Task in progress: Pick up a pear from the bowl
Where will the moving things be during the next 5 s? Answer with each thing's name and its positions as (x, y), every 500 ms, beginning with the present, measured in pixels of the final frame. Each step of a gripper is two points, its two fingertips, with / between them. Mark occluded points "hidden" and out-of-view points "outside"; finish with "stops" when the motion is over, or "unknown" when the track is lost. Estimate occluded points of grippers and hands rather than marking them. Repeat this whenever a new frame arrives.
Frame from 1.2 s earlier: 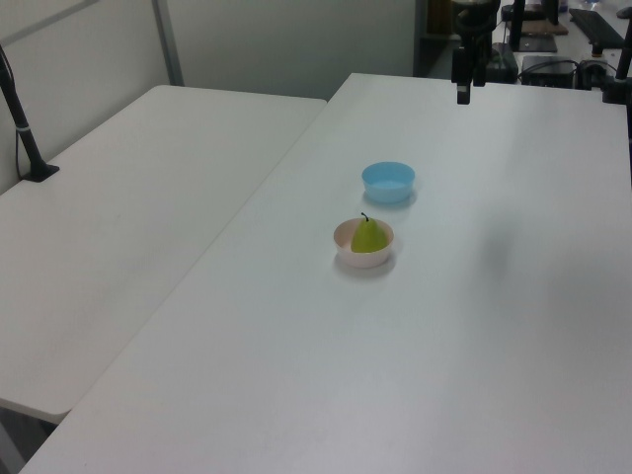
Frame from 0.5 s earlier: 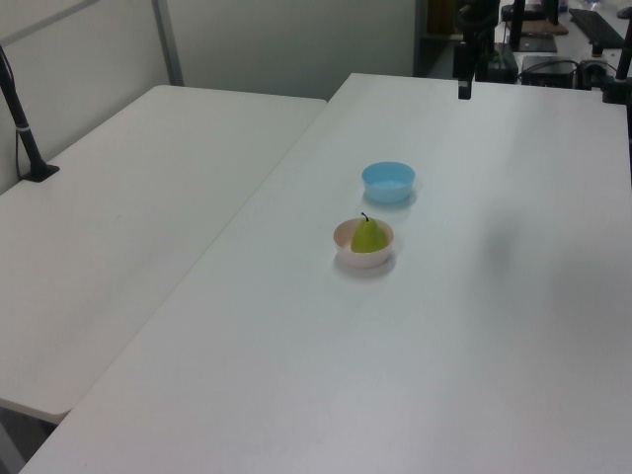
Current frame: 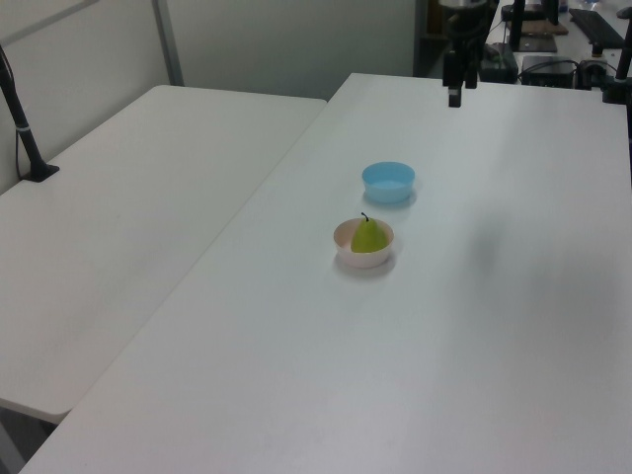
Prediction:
green pear: (368, 238) (368, 238) (368, 238) (368, 238) (368, 238) (368, 238) (368, 237) (374, 213) (409, 172) (451, 168) (463, 189)
gripper: (469, 90)/(454, 107) (397, 149)/(384, 170) (376, 196)/(367, 221) (370, 220)/(362, 247) (369, 226)/(361, 251) (370, 228)/(363, 252) (369, 229)/(363, 251) (363, 206)/(356, 227) (412, 158)/(406, 174) (457, 158)/(451, 174) (458, 180)/(453, 198)

